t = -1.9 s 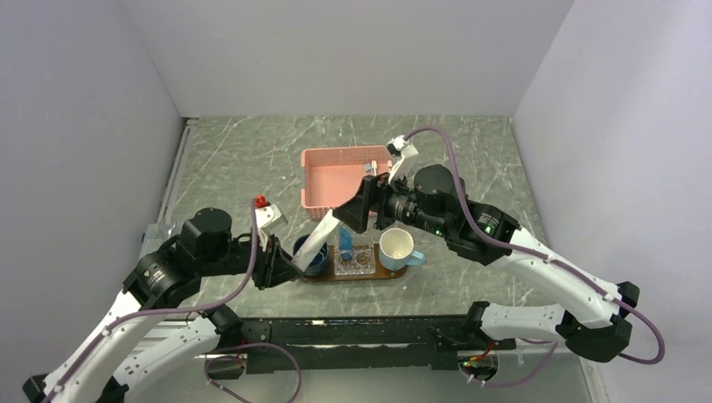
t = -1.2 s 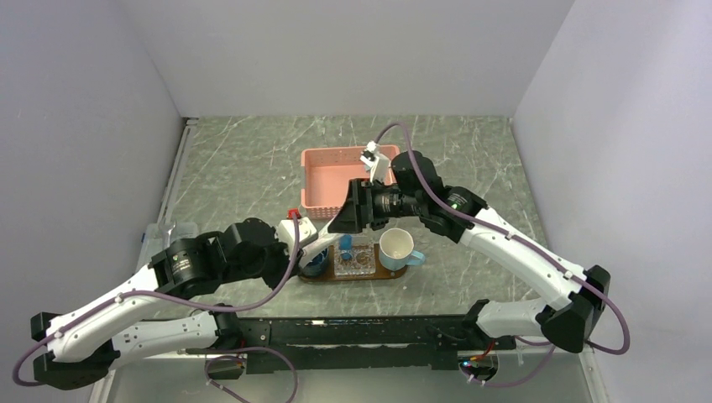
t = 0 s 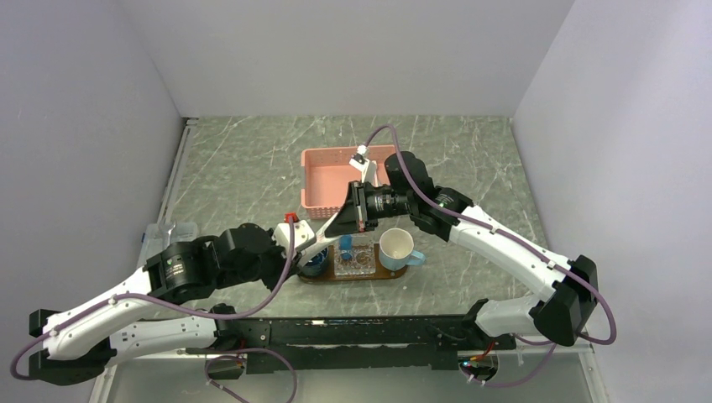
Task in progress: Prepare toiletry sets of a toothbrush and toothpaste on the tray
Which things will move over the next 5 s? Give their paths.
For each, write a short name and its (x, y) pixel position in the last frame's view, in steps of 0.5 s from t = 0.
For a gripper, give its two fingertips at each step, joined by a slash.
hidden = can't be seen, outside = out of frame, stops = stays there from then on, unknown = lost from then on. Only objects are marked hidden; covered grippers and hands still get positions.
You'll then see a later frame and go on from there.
white toothpaste tube with red cap: (320, 243) (326, 244) (350, 228) (374, 226) (372, 226) (367, 229) (364, 233) (362, 238) stops
robot's left gripper: (297, 261)/(300, 267) (303, 252)/(316, 274) (305, 242)/(323, 273) (281, 213)/(307, 231) (254, 203)/(283, 209) (244, 202)/(275, 206) stops
robot's right gripper: (326, 233)/(326, 233) (333, 234)/(334, 234) (361, 219)/(361, 219) (387, 215)/(388, 215) (379, 214)/(380, 214) (372, 217)/(373, 217) (368, 224)/(369, 224) (365, 224)/(366, 224) (364, 229)/(365, 229) (362, 233)/(363, 232) (360, 235)/(361, 235)

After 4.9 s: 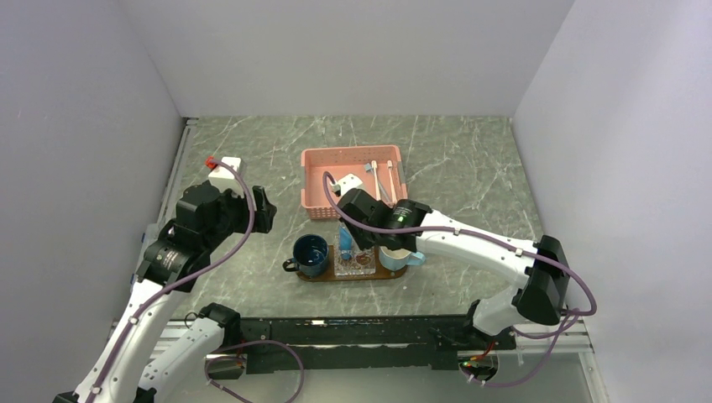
white toothbrush: (376, 181) (376, 181) (376, 181) hidden (376, 181) (376, 181) (376, 181) (376, 181) (376, 181) (376, 181) (378, 166)
robot's right gripper: (360, 235)/(361, 234) (359, 236)/(361, 234) (357, 232)/(365, 227) (352, 211)/(367, 203) (363, 183)/(378, 178) (365, 183)/(378, 179) (369, 185)/(380, 183) (372, 192)/(381, 190) (374, 193)/(377, 192) (374, 191)/(376, 191) (376, 166)/(378, 166)

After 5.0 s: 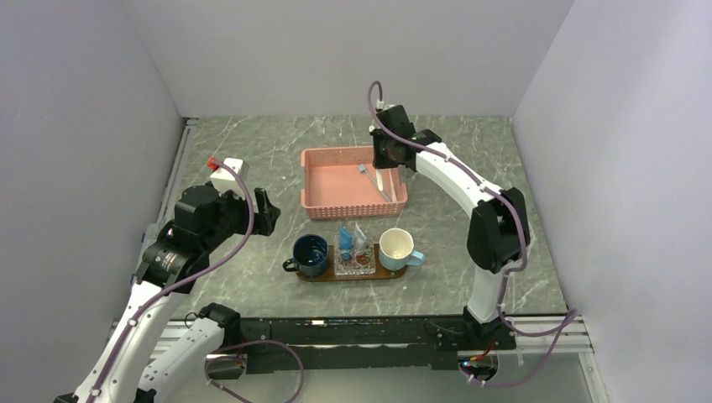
white toothbrush: (378, 165) (376, 155) (370, 173) (343, 203) (331, 207) (325, 205) (322, 211) (324, 218) (327, 236) (328, 255) (326, 269)
robot's left gripper: (248, 204)/(278, 210) (272, 208)/(297, 219) (303, 221)/(317, 237) (327, 235)/(331, 256) (330, 235)/(330, 256) (332, 239)/(327, 254) (331, 246)/(330, 247) (331, 250)/(331, 251) (327, 265)/(327, 266) (318, 291)/(318, 291) (311, 304)/(311, 305)
robot's right gripper: (376, 164)/(378, 164) (374, 161)/(377, 161) (370, 178)/(372, 177) (338, 213)/(339, 212) (328, 217)/(328, 216) (320, 219)/(320, 217) (318, 223)/(318, 221) (323, 228)/(326, 217) (339, 238)/(349, 220) (348, 246)/(360, 222) (340, 254)/(348, 236)

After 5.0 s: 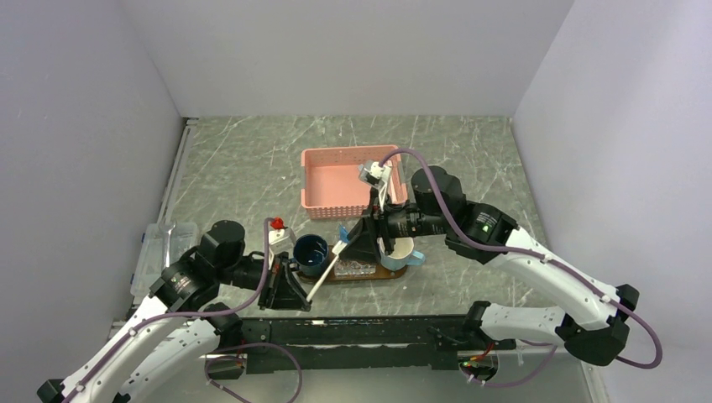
white toothbrush: (326, 271) (325, 274) (325, 275) (334, 272) (356, 262) (373, 254) stops
robot's left gripper: (310, 305)/(310, 305) (309, 307)/(309, 308) (308, 308)/(308, 308) (305, 274)/(309, 294) (288, 248)/(304, 268) (280, 244)/(303, 263) stops
robot's right gripper: (340, 254)/(347, 238) (336, 257)/(339, 248) (334, 256)/(335, 252) (343, 254)/(344, 250) (371, 242)/(374, 237) (387, 239)/(390, 234) (374, 251)/(379, 246) stops

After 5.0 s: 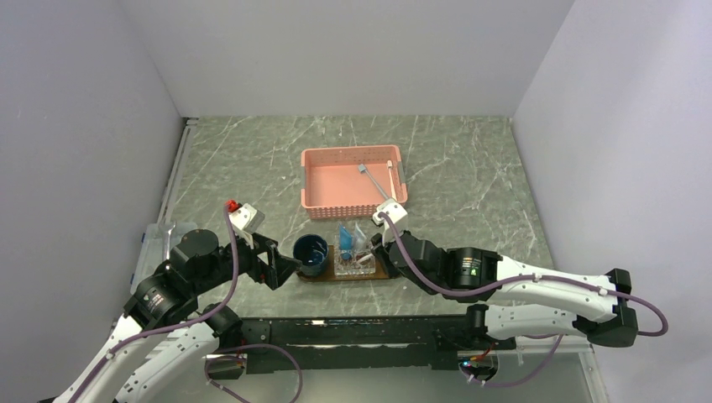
robot's right gripper: (374, 248)/(378, 245) (372, 250)/(376, 246) (371, 249)/(375, 246) (369, 251)/(373, 248) (368, 253)/(373, 249) (366, 255)/(373, 250) (365, 253)/(377, 245) (360, 218)/(376, 210) (358, 189)/(374, 182) (364, 187)/(381, 181) (368, 190)/(384, 185)

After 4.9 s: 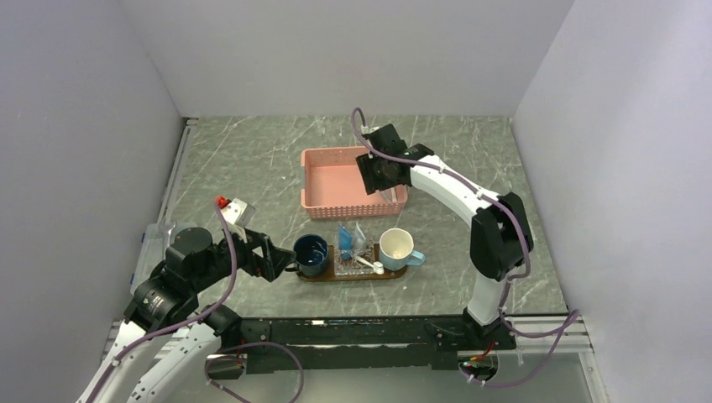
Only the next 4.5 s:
grey-blue toothbrush: (376, 184) (376, 184) (376, 184) (375, 184) (372, 185) (368, 181) (359, 169) (349, 179) (337, 215) (323, 248)
robot's left gripper: (269, 237)/(294, 252) (271, 235)/(297, 249) (272, 235)/(298, 248) (273, 235)/(299, 247) (272, 235)/(299, 247) (272, 235)/(299, 247) (274, 235)/(300, 247) (281, 221)/(306, 235) (284, 219)/(305, 234) (287, 238)/(303, 250)
robot's right gripper: (368, 190)/(384, 185) (365, 191)/(379, 185) (368, 193)/(382, 188) (373, 193)/(380, 191) (375, 193)/(376, 192) (371, 188)/(372, 188) (365, 171)/(366, 171) (362, 184)/(363, 183) (355, 228)/(356, 227) (340, 262)/(341, 261)

